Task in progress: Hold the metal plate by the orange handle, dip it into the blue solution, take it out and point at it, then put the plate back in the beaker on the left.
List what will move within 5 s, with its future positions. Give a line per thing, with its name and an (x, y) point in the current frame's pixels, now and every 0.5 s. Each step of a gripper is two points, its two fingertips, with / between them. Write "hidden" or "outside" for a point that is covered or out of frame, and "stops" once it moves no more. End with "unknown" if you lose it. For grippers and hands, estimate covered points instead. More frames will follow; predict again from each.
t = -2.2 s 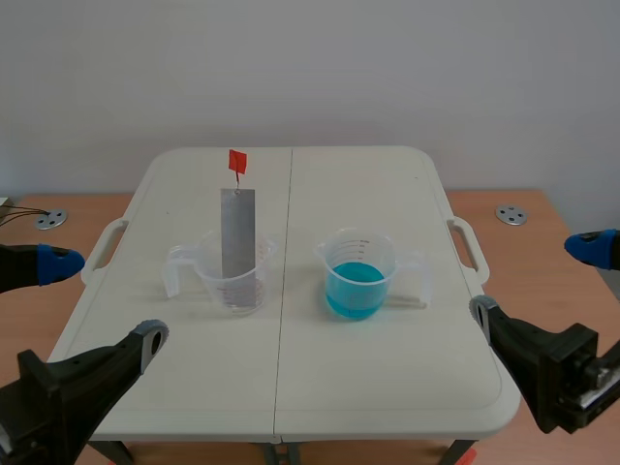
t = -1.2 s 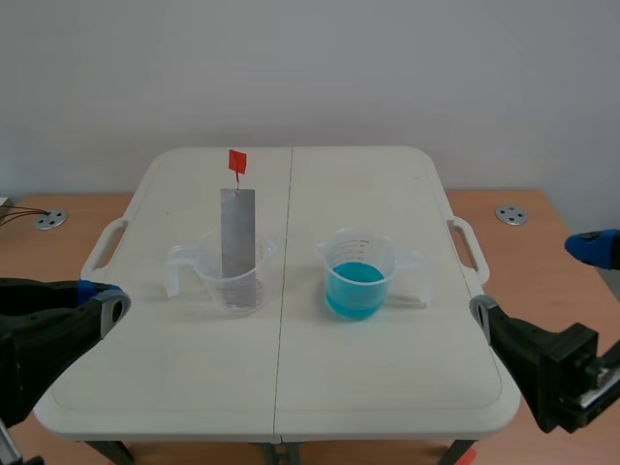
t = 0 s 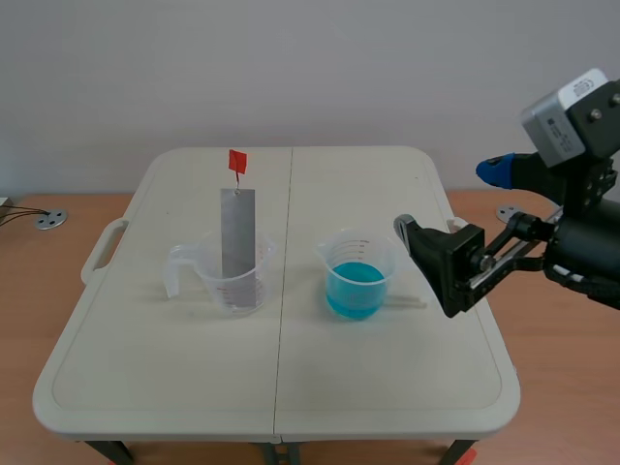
metal plate with orange handle: (238, 242) (238, 242) (238, 242) (238, 242) (238, 242) (238, 242) (238, 242) (235, 240) (226, 235) (211, 221) (200, 199)
robot's right gripper: (416, 222)/(493, 177) (357, 198)/(425, 157) (289, 197)/(351, 161) (248, 176)/(309, 145) (208, 182)/(268, 150) (210, 182)/(269, 151) (217, 180)/(251, 161) (230, 173)/(240, 168) (228, 161)/(228, 161) (194, 183)/(194, 183) (206, 127)/(206, 127)

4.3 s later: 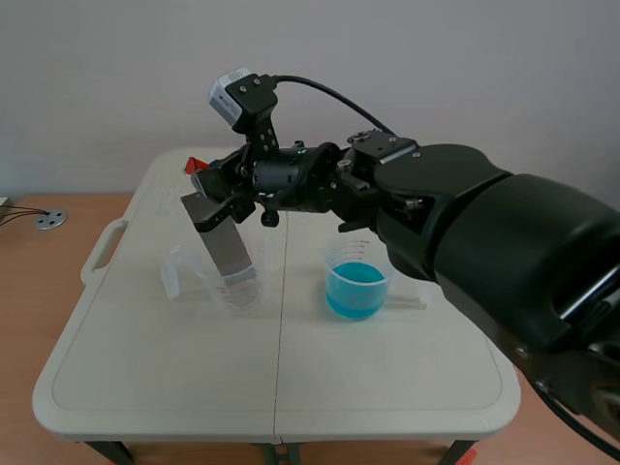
metal plate with orange handle: (216, 231) (204, 208) (193, 185) (254, 158) (315, 131) (346, 124) (358, 129) (370, 135) (381, 136) stops
robot's left gripper: outside outside outside outside outside outside (91, 267)/(91, 267) (206, 218)/(206, 218) (267, 217)/(267, 217) (281, 215)/(281, 215) (292, 202)/(292, 202)
robot's right gripper: (204, 174)/(204, 173) (216, 150)/(217, 150) (208, 109)/(208, 109) (249, 31)/(249, 31) (336, 6)/(337, 6) (406, 28)/(406, 27) (403, 54)/(404, 54) (404, 57)/(404, 57) (410, 50)/(410, 50) stops

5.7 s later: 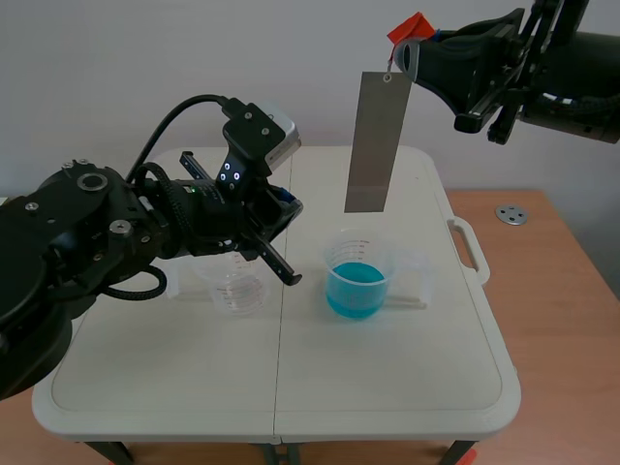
metal plate with orange handle: (378, 135) (380, 137) (367, 153) (363, 167) (371, 176) (379, 186) (374, 199) (365, 237) (363, 254) stops
robot's left gripper: (294, 208)/(294, 208) (209, 210)/(209, 210) (76, 297)/(76, 297) (7, 454)/(7, 454) outside outside stops
robot's right gripper: (410, 50)/(411, 50) (410, 54)/(410, 54) (395, 75)/(396, 75) (385, 100)/(386, 99) (385, 128)/(385, 128) (408, 117)/(408, 117) (408, 128)/(408, 128) (394, 175)/(394, 175) (388, 209)/(388, 209) stops

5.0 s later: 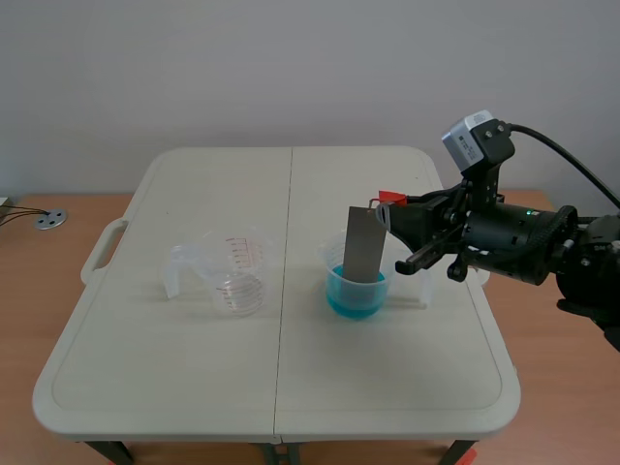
metal plate with orange handle: (363, 254) (363, 254) (363, 254) (363, 254) (363, 254) (362, 254) (357, 244) (353, 210) (357, 169) (358, 145) (360, 141)
robot's left gripper: outside outside outside outside outside outside outside outside (21, 333)/(21, 333) (112, 222)/(112, 222) (204, 227)/(204, 227)
robot's right gripper: (388, 211)/(388, 211) (388, 211)/(388, 210) (388, 211)/(388, 210) (388, 211)/(388, 210) (388, 210)/(388, 210) (387, 211)/(387, 211) (379, 200)/(379, 199) (385, 148)/(385, 148) (388, 102)/(388, 101) (394, 66)/(394, 66) (394, 67)/(394, 67)

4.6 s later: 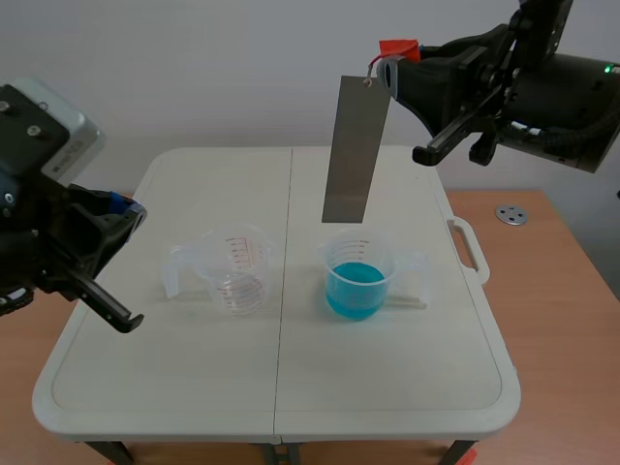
metal plate with orange handle: (356, 142) (361, 141) (363, 141) (360, 142) (362, 142) (363, 141) (363, 140) (360, 136) (335, 116) (289, 90) (238, 88)
robot's left gripper: (134, 216)/(134, 216) (218, 226)/(218, 226) (273, 216)/(273, 216) (300, 226)/(300, 226) (300, 226)/(300, 226) (280, 219)/(280, 219) (157, 197)/(157, 197) (10, 270)/(10, 270) outside outside outside
robot's right gripper: (394, 66)/(394, 66) (394, 67)/(394, 67) (394, 67)/(394, 67) (394, 67)/(394, 67) (394, 67)/(394, 67) (394, 67)/(394, 67) (394, 67)/(394, 67) (393, 62)/(394, 62) (369, 27)/(369, 27) (311, 6)/(312, 6) outside

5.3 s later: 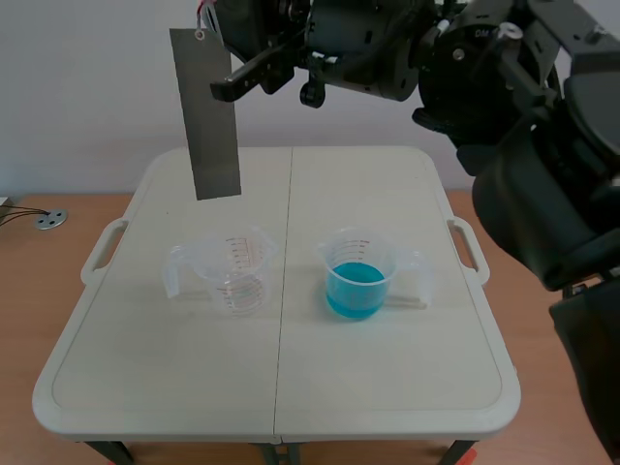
metal plate with orange handle: (209, 107) (208, 136) (210, 155) (212, 175) (215, 179) (234, 225) (234, 253) (235, 249) (236, 246) stops
robot's right gripper: (221, 8)/(221, 8) (216, 50)/(216, 49) (206, 85)/(207, 85) (215, 107)/(216, 107) (216, 114)/(216, 114) (234, 166)/(234, 166) (242, 200)/(243, 200) (232, 205)/(253, 195) (217, 209)/(278, 183) (246, 193)/(309, 164) (308, 204)/(374, 166)

